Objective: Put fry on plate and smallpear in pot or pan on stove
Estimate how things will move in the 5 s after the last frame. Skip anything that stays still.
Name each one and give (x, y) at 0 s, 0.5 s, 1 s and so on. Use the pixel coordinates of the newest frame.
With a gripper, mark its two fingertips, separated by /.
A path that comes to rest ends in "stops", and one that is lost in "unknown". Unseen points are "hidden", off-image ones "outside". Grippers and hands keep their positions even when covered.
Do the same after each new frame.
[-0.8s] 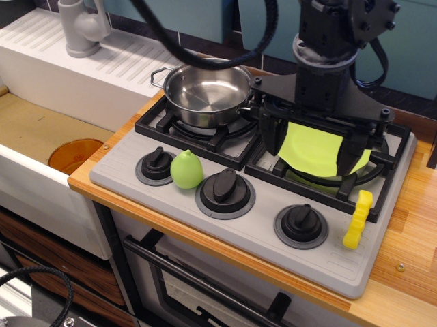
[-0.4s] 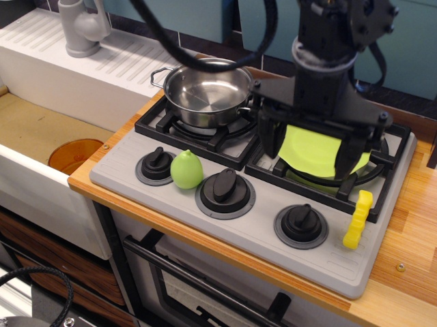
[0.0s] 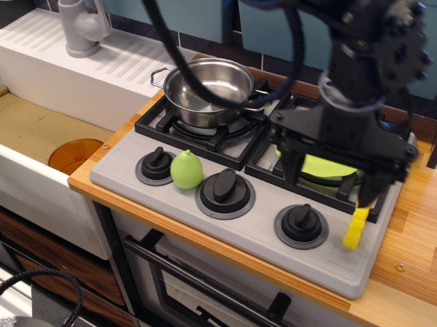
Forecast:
yellow crinkle fry: (358, 219) (358, 219) (358, 219) (358, 219) (356, 227) (341, 188) (318, 116) (308, 108) (300, 129) (293, 130) (293, 130)
black robot gripper: (291, 185)/(363, 207) (322, 220)/(397, 242) (330, 238)/(400, 260) (336, 242)/(392, 262) (339, 246)/(371, 259) (325, 204)/(348, 213) (302, 130)/(324, 139) (294, 109)/(320, 117) (290, 121)/(333, 133) (266, 110)/(322, 127) (214, 86)/(267, 108)

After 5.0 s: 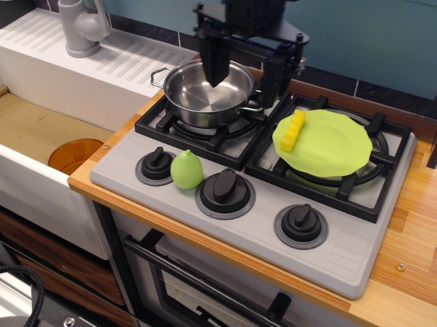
small green pear: (186, 170) (186, 170) (186, 170) (186, 170) (187, 163) (187, 155) (184, 149) (172, 142) (156, 82) (160, 50) (171, 49)
black robot gripper: (214, 86)/(267, 108) (196, 92)/(249, 116) (160, 93)/(212, 123) (139, 105)/(188, 137) (144, 125)/(191, 154) (151, 145)/(197, 171) (156, 150)/(199, 173) (153, 148)/(187, 167) (138, 88)/(172, 108) (141, 52)/(176, 73) (152, 46)/(186, 67)

